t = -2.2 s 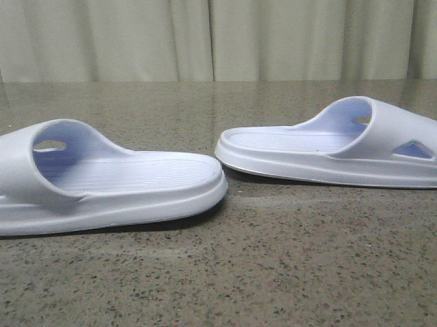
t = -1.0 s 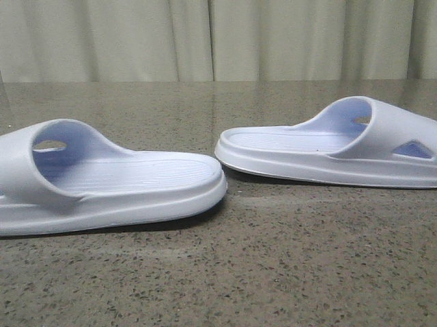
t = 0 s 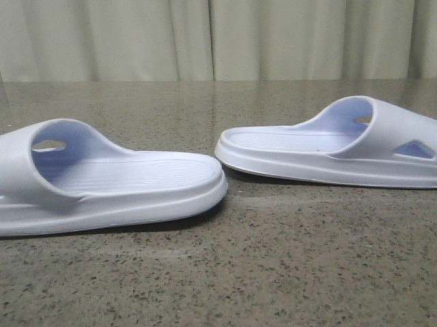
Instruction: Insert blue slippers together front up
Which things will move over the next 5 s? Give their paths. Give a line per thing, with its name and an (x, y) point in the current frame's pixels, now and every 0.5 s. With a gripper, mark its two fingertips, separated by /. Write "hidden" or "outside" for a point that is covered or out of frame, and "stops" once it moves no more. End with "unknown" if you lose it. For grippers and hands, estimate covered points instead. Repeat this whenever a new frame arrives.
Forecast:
pale blue slipper: (89, 183) (89, 183) (89, 183) (89, 183) (89, 183) (89, 183) (89, 183) (89, 183) (89, 183) (92, 179) (97, 174)

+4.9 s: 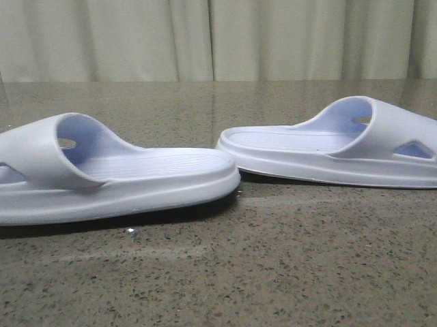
pale blue slipper: (97, 174) (99, 170) (113, 85) (114, 27) (110, 49) (108, 55) stops
pale blue slipper: (347, 147) (348, 146) (348, 146) (348, 146) (348, 146) (348, 146) (348, 146) (348, 146) (347, 146) (343, 144) (342, 135)

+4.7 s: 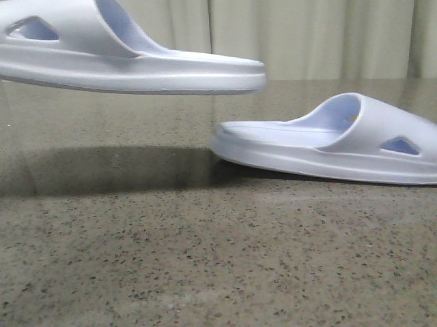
pale blue slipper: (106, 55) (106, 55) (107, 57) (110, 62) (133, 49) (153, 32) (171, 20) (174, 15) (163, 18) (176, 10) (190, 11)
pale blue slipper: (341, 143) (342, 129) (325, 39) (303, 9) (265, 7) (246, 1) hidden hidden (270, 1) hidden hidden

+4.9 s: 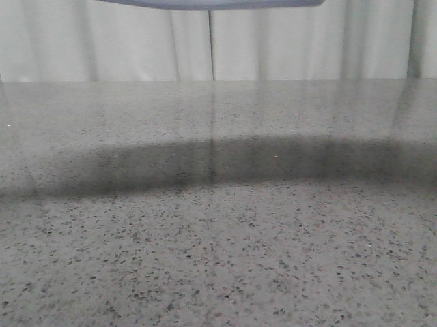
pale blue slipper: (191, 1) (186, 49) (181, 97) (178, 138) (178, 145) stops
left gripper: outside outside outside (86, 108)/(67, 142) (93, 90)/(61, 146) (74, 104)/(41, 153) outside outside outside outside outside

